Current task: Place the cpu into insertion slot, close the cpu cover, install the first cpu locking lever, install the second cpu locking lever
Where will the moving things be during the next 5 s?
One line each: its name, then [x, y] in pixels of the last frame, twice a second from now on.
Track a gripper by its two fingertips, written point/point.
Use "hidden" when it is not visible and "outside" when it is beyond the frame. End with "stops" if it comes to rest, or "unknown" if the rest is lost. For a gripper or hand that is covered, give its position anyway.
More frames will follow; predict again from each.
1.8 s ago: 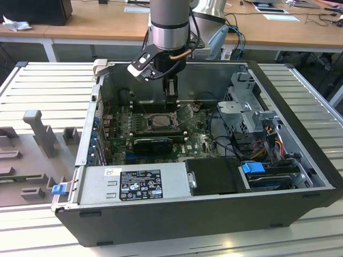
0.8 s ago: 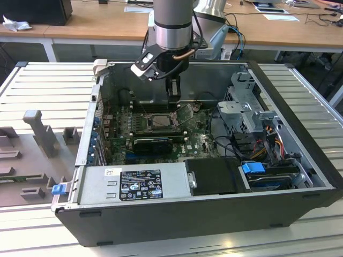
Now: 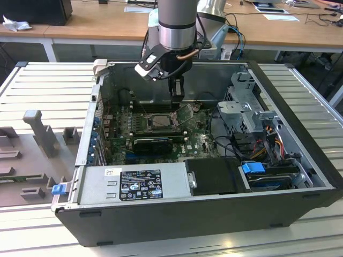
gripper: [175, 109]/[175, 109] [176, 109]/[176, 109] [176, 109]/[176, 109] [179, 109]/[179, 108] [180, 109]/[180, 108] [181, 109]/[181, 108] [183, 108]/[183, 108] [184, 108]/[184, 108] [185, 108]/[185, 108] stops

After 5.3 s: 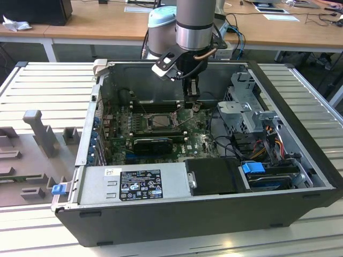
gripper: [188, 108]/[188, 108] [189, 108]/[189, 108] [189, 108]/[189, 108] [190, 108]/[190, 108] [191, 108]/[191, 108] [192, 108]/[191, 108] [194, 108]/[194, 108] [195, 108]/[195, 108] stops

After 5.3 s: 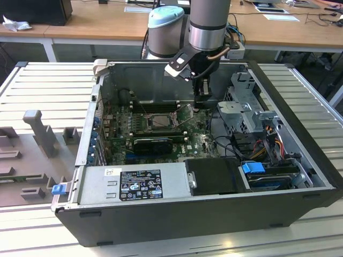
gripper: [198, 108]/[198, 108] [200, 108]/[200, 108] [200, 111]/[200, 110] [198, 113]/[198, 113] [194, 113]/[194, 113] [193, 113]/[193, 113] [192, 113]/[192, 113] stops

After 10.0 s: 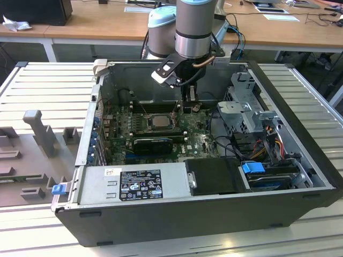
metal CPU socket cover: [176, 113] [176, 113] [175, 113] [174, 113] [174, 113] [173, 113] [172, 114] [169, 116] [165, 119] [161, 122] [161, 122]
gripper: [186, 113]/[186, 113] [186, 113]/[186, 113] [186, 113]/[186, 113] [183, 113]/[183, 113] [182, 113]/[182, 113] stops

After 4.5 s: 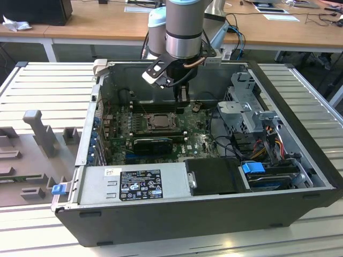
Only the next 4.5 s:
gripper: [179, 114]/[179, 113] [179, 114]/[179, 113] [178, 114]/[178, 114] [178, 114]/[177, 114] [175, 115]/[175, 115] [166, 116]/[166, 116] [162, 116]/[162, 116] stops

